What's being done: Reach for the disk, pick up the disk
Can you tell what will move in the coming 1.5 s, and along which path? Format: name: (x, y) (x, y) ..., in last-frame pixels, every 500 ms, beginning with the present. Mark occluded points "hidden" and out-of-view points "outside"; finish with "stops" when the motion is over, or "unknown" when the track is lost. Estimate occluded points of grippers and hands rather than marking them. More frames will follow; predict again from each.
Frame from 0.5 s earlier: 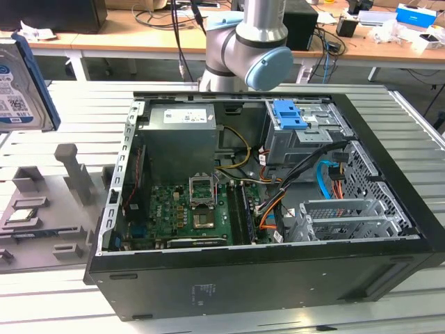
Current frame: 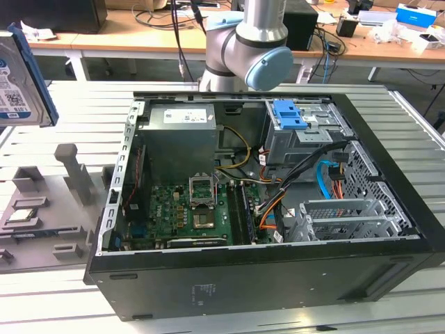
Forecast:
hard disk in blue caddy: (18, 80) (17, 74) (16, 69) (15, 64)

